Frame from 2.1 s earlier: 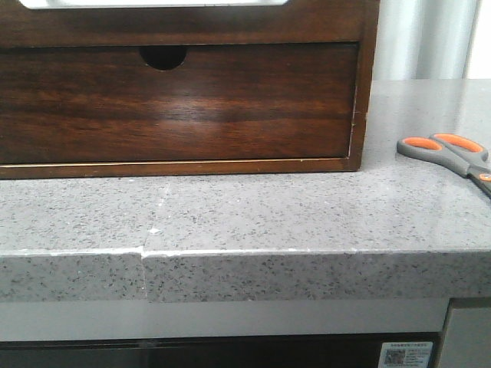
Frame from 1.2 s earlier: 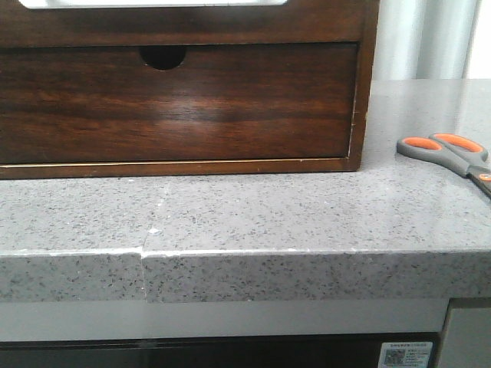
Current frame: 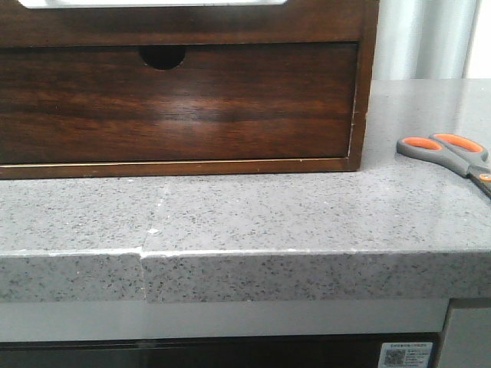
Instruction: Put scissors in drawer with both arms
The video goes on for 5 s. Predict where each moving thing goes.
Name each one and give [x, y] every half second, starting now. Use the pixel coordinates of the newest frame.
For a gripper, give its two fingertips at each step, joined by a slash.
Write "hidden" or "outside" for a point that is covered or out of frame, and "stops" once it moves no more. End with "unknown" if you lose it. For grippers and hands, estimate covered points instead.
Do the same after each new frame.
left gripper: outside outside outside outside outside outside [63, 19]/[64, 11] [92, 20]/[93, 12] [91, 12]/[91, 5] outside outside

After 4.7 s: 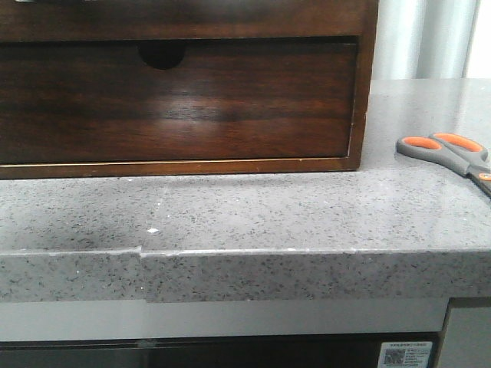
dark wooden drawer: [180, 17] [189, 18] [199, 21] [206, 24] [209, 30] [212, 35] stops
right gripper: outside outside outside outside outside outside outside [467, 128]/[489, 127] [454, 158]/[489, 155] [455, 170]/[489, 164] [458, 168]/[489, 161]

